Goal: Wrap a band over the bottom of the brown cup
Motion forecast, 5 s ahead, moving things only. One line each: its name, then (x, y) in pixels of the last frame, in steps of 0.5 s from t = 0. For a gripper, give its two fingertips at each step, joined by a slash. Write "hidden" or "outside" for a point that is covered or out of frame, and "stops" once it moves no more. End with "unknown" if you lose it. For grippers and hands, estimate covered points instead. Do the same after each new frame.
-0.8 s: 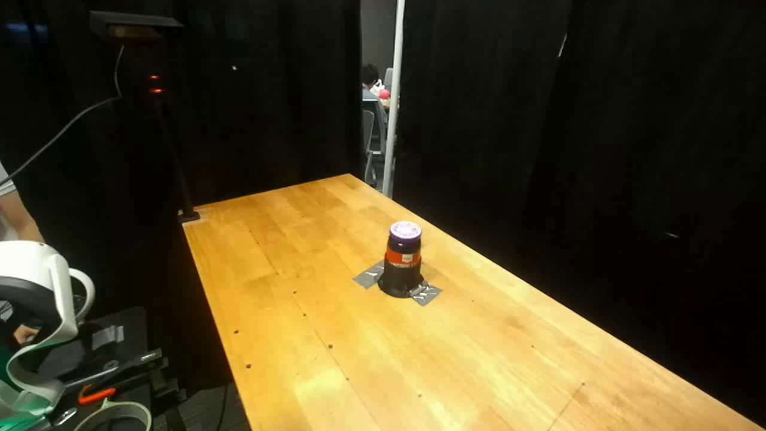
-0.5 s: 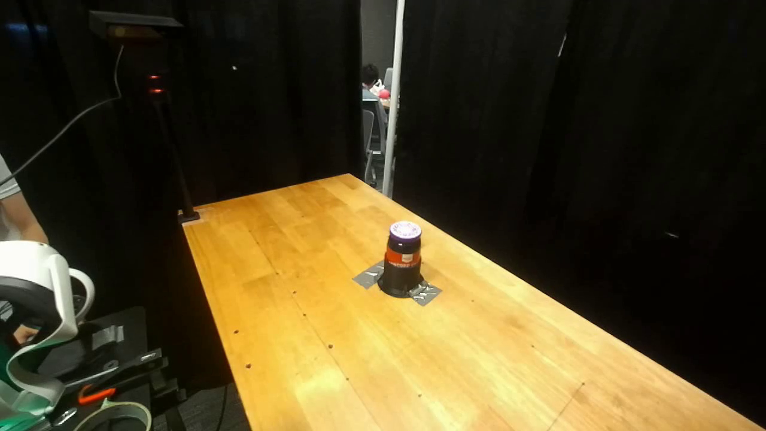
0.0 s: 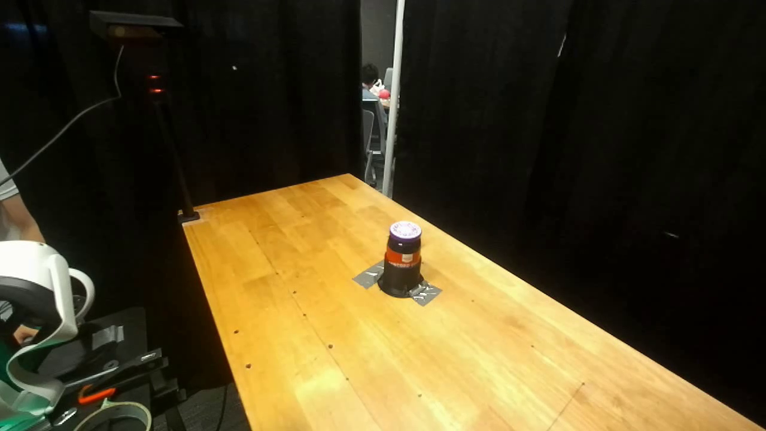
thin rubber band: hidden hidden hidden hidden (352, 172) (386, 195) (404, 209) (413, 219) (416, 229) (413, 236) (406, 240)
gripper: outside outside (135, 191)/(114, 136) (307, 178)/(276, 153) (373, 187)/(344, 169) (402, 212)/(375, 194) (421, 224)/(394, 205) (427, 235)/(401, 215) (430, 243)/(405, 223) (428, 254)/(403, 233) (416, 255)/(392, 235)

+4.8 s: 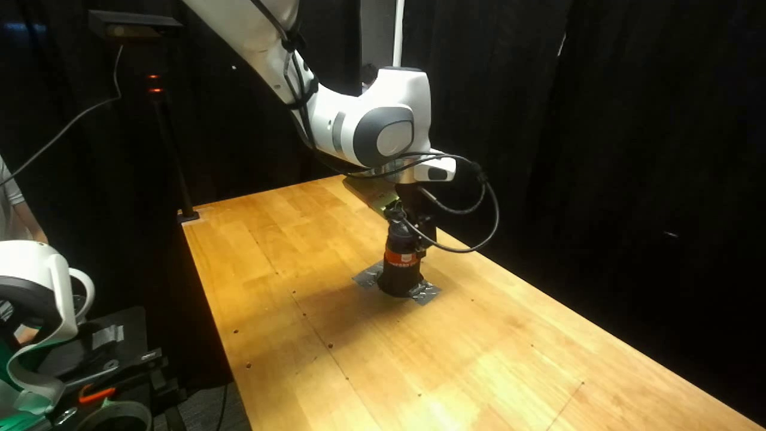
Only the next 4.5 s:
thin rubber band: (408, 238) (402, 242) (395, 246) (390, 252) (382, 249) (380, 238) (379, 240) (376, 245) (367, 246) (357, 246)
gripper: (420, 256)/(395, 236) (413, 256)/(390, 234) (401, 269)/(380, 244) (392, 270)/(377, 250) (380, 258)/(377, 254) (376, 244)/(373, 241) (375, 238)/(372, 236) (378, 244)/(375, 241) (367, 232)/(365, 229) (363, 233)/(359, 230)

